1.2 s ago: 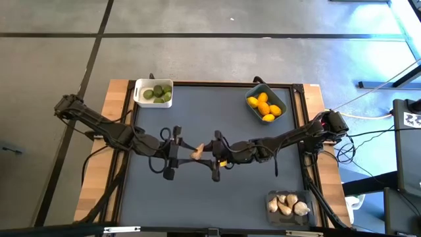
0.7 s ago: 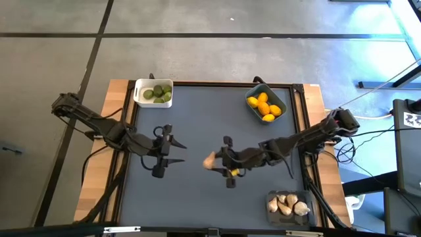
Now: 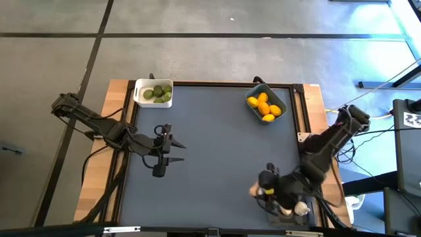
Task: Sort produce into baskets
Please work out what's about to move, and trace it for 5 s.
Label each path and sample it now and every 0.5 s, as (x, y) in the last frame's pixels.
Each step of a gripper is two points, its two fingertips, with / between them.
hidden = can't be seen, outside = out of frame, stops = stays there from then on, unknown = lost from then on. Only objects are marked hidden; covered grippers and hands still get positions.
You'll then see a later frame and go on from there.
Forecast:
beige garlic bulb: (255, 190) (278, 196) (280, 201) (282, 203) hidden (284, 205) stops
elongated garlic bulb: (285, 209) hidden hidden hidden hidden (289, 217) stops
robot's left gripper: (185, 149)/(184, 159) (185, 149)/(184, 159) (185, 149)/(184, 159) (186, 146)/(185, 157) (189, 140)/(189, 151) (188, 131)/(188, 132) (179, 120)/(179, 121) (174, 117)/(174, 118) (179, 123)/(179, 124) (177, 126)/(177, 127) (169, 127)/(169, 128)
robot's right gripper: (254, 196)/(254, 188) (274, 204)/(277, 198) (280, 208)/(285, 203) (279, 210)/(287, 203) (264, 194)/(268, 185) (243, 157)/(243, 156) (235, 130)/(235, 130) (249, 120)/(249, 119) (265, 124)/(265, 124) stops

